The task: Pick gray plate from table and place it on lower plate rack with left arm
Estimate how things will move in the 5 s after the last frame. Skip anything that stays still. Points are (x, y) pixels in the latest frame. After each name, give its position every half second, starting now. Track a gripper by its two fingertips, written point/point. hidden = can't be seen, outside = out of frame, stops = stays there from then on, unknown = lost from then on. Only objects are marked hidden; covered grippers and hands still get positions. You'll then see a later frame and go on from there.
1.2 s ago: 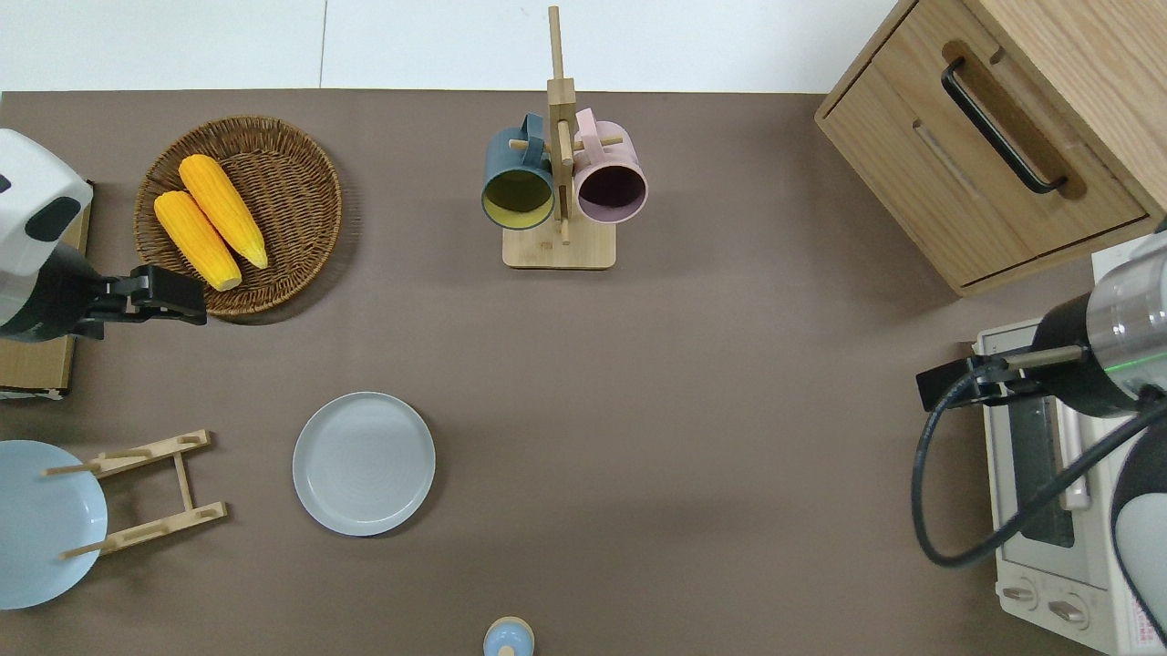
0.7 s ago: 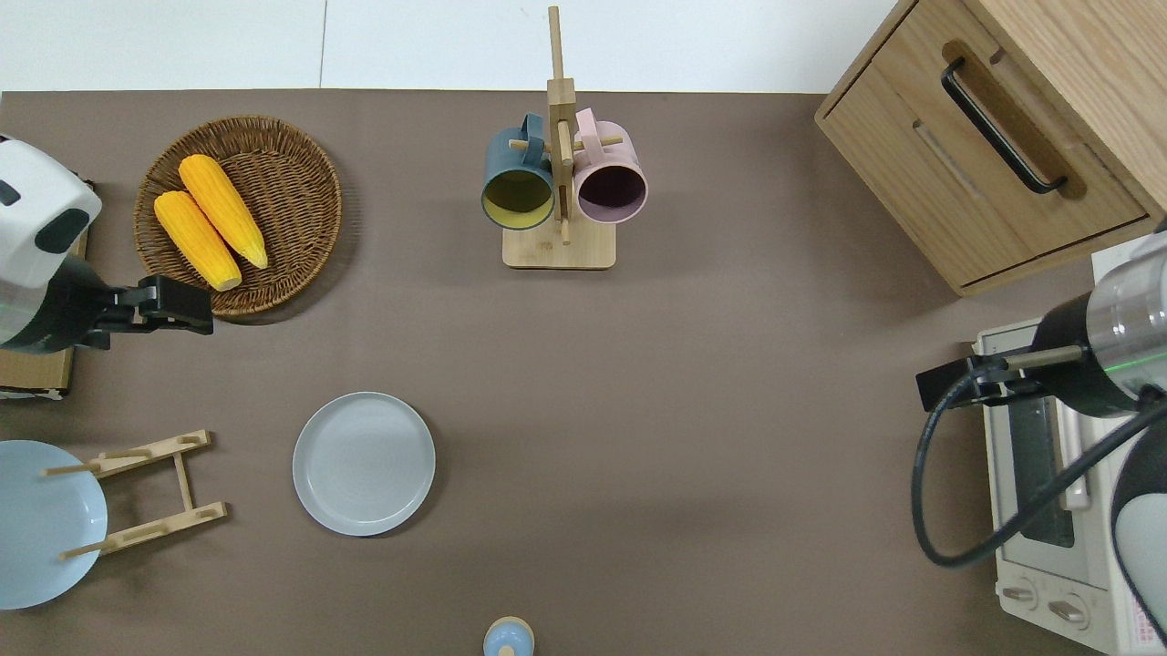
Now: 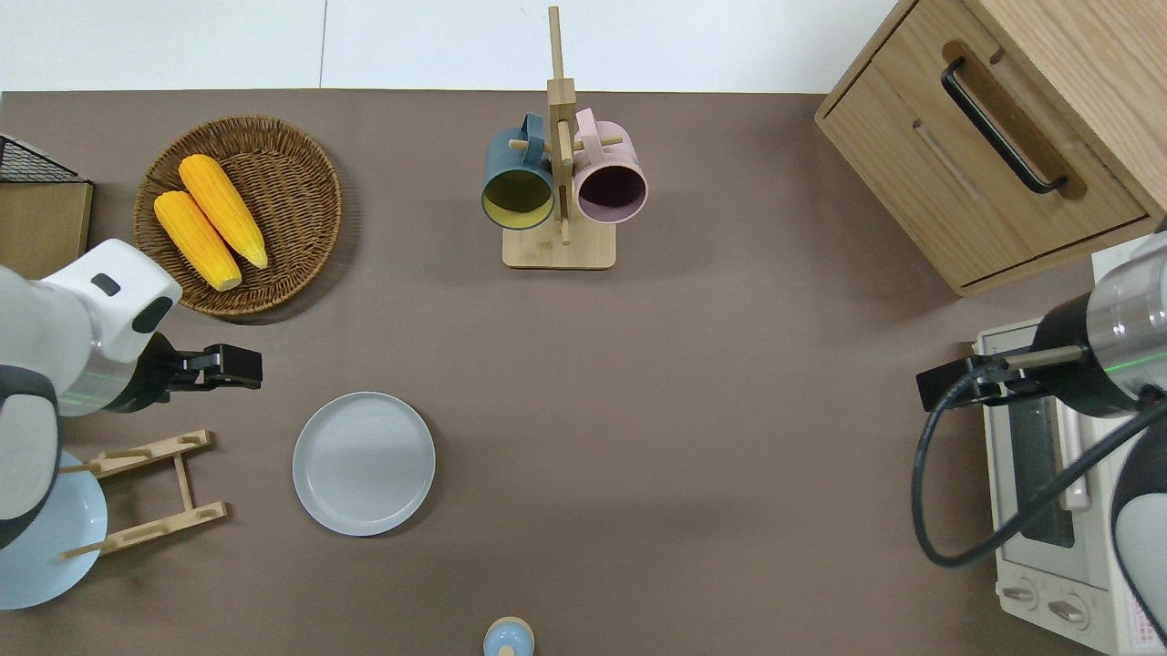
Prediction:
gray plate: (363, 463) (363, 463) (363, 463) (361, 462) (334, 443) (306, 424) (206, 440) (124, 470) (102, 487) (118, 489) (129, 490)
robot's left gripper: (266, 390)/(185, 403) (308, 451)/(239, 464) (317, 471)/(253, 484) (307, 477)/(284, 483) (294, 475)/(290, 476) (246, 448)/(244, 449) (107, 466)/(105, 467) outside (22, 507)/(19, 508) (52, 506)/(37, 510) (141, 475)/(43, 501)

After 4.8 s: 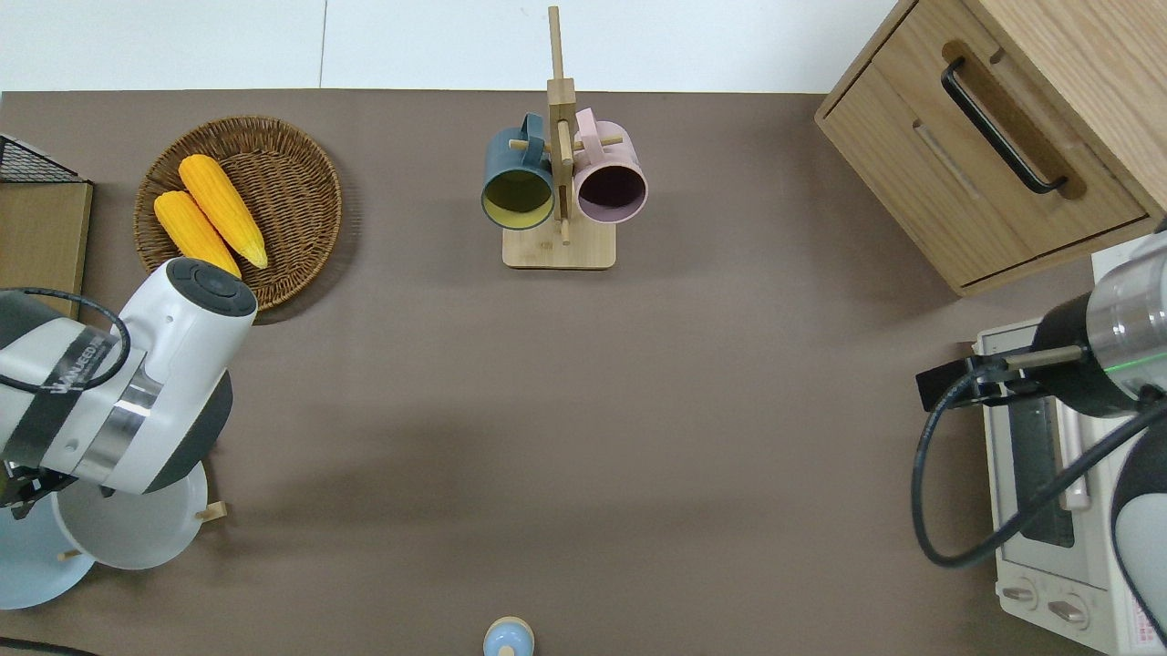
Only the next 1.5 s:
robot's left gripper: (98, 494)/(22, 513) (227, 415)/(137, 447) (257, 368)/(161, 395) (275, 318)/(185, 332)

